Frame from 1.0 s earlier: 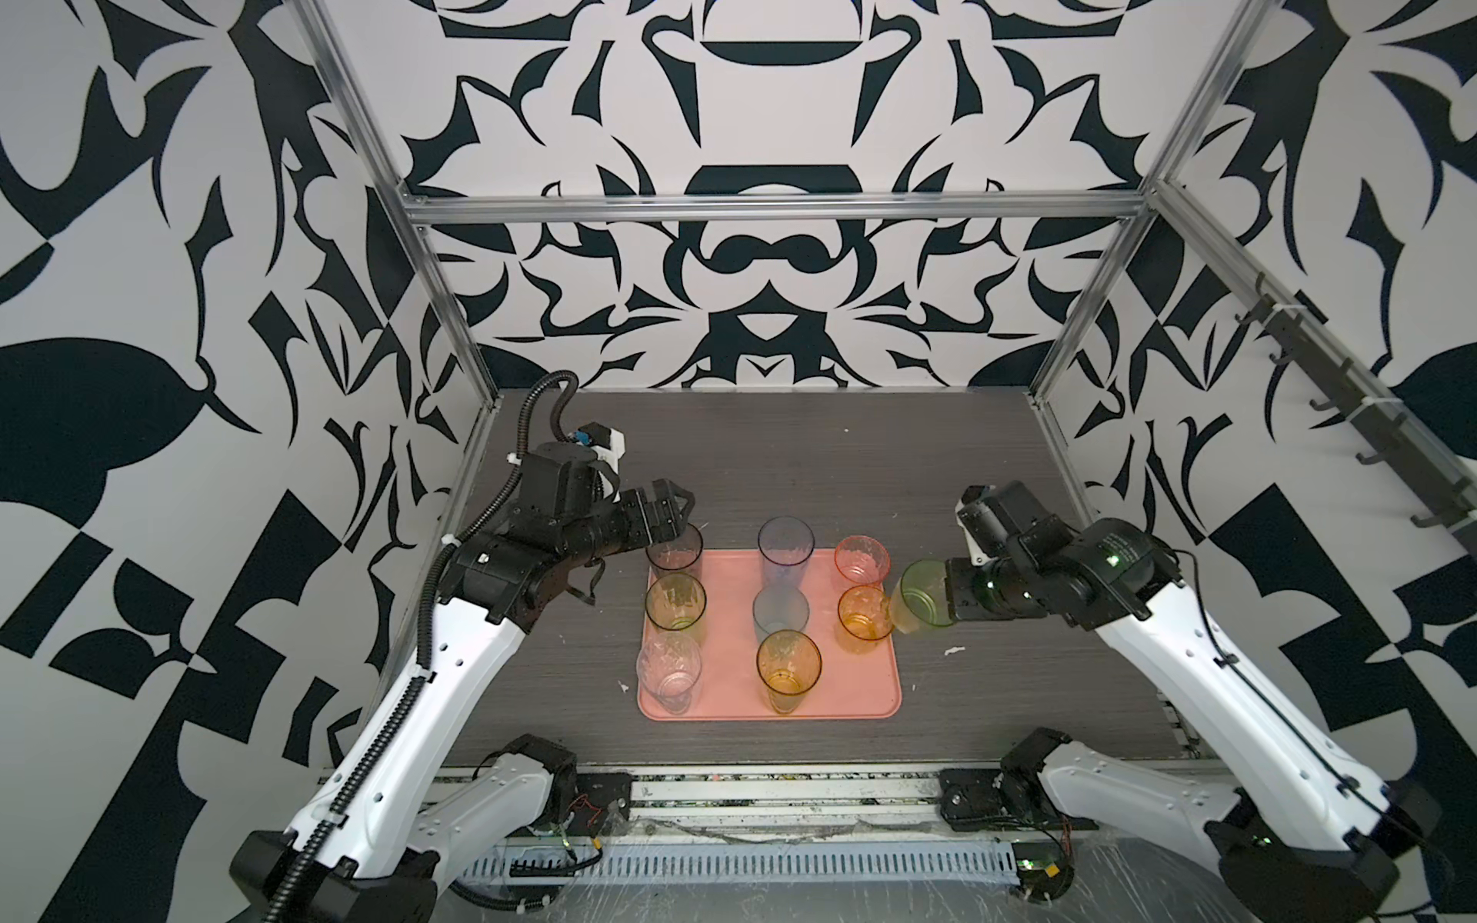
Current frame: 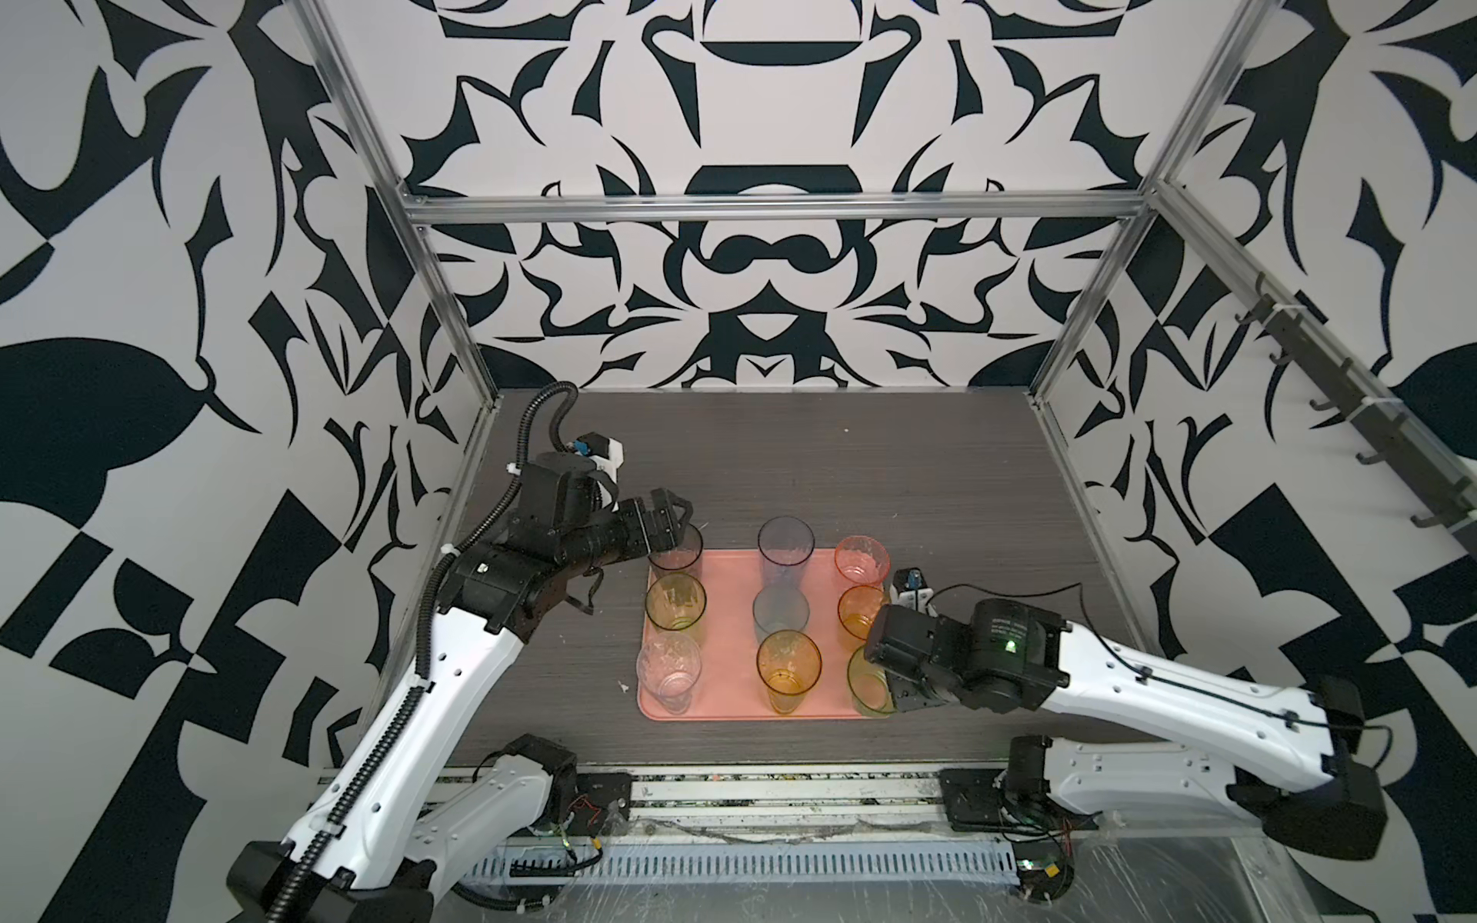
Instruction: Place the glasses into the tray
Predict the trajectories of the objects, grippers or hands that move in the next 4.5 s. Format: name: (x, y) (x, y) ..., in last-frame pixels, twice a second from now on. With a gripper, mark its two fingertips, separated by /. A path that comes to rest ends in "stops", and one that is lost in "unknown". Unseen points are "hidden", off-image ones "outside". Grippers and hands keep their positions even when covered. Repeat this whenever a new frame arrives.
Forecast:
robot's left gripper: (634, 523)/(691, 508) (634, 523)/(691, 508) (633, 526)/(690, 511) (633, 527)/(690, 512) (633, 527)/(690, 512) (616, 509)/(677, 494) (539, 478)/(610, 459) (462, 538)/(525, 506) (504, 552)/(562, 530) (517, 536)/(575, 518)
robot's right gripper: (906, 675)/(909, 674) (896, 685)/(898, 684) (899, 676)/(902, 675) (902, 675)/(905, 675) (893, 675)/(912, 674) (891, 619)/(920, 617) (942, 513)/(997, 519) (963, 514)/(1027, 525) (958, 524)/(1019, 529) (928, 536)/(984, 536)

